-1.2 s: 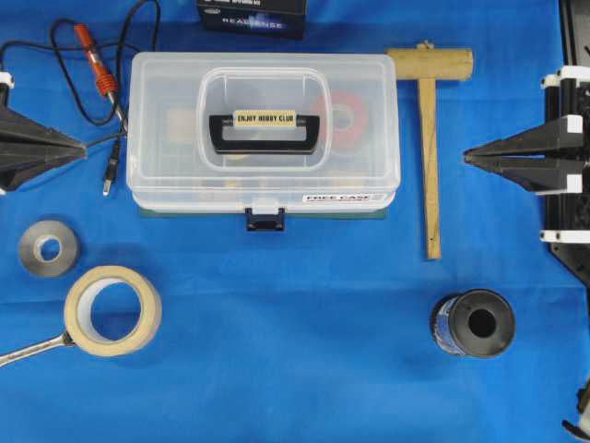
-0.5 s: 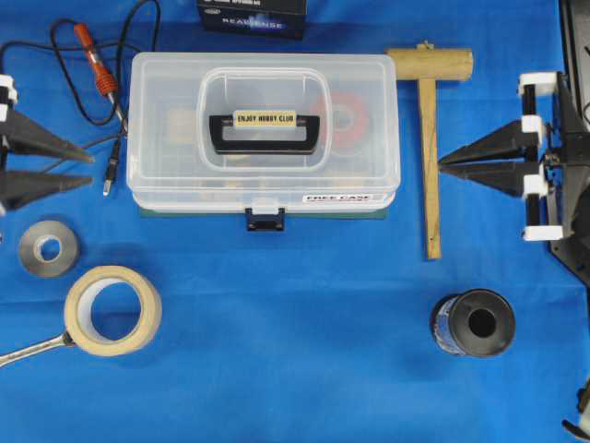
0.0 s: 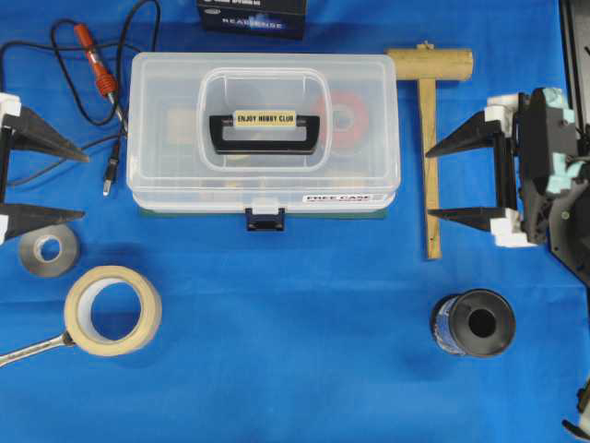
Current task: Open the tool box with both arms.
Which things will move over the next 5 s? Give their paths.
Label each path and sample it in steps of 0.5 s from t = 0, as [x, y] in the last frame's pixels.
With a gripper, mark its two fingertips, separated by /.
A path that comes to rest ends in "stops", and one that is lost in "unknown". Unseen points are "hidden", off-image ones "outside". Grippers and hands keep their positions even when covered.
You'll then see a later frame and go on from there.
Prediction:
clear plastic toolbox lid: [265, 124] [265, 124] [265, 124] [265, 124] [265, 124] [266, 115] [266, 96] [265, 65] [266, 30] stops
robot's left gripper: [88, 152]/[82, 224] [89, 106]/[103, 167] [112, 108]/[124, 170] [131, 113]/[143, 174] [131, 112]/[143, 172] [131, 101]/[144, 164] [120, 72]/[138, 136] [104, 18]/[132, 79] outside/[129, 3] outside outside
robot's right gripper: [432, 217]/[433, 150] [414, 186]/[424, 125] [404, 183]/[414, 123] [393, 180]/[403, 120] [391, 178]/[401, 117] [397, 166]/[408, 101] [403, 133]/[420, 68] [403, 87]/[428, 24] [406, 18]/outside outside outside

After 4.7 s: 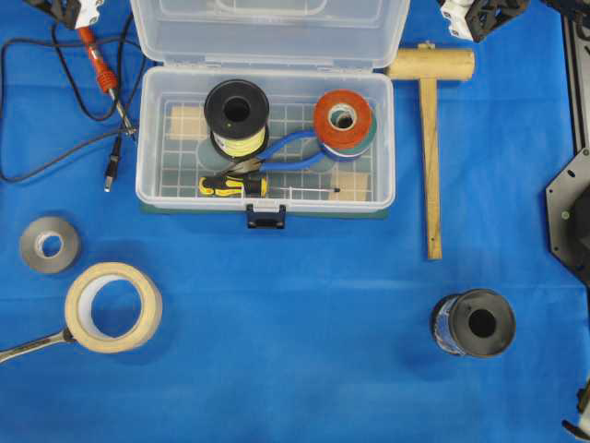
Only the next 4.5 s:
robot's left gripper: outside outside outside [86, 51]/[102, 125] [103, 127]/[99, 204] [78, 140]/[71, 215] [70, 152]/[63, 222] stops
robot's right gripper: outside outside outside [393, 138]/[409, 73] [396, 225]/[394, 154] [446, 227]/[443, 157] [462, 236]/[458, 172] stops

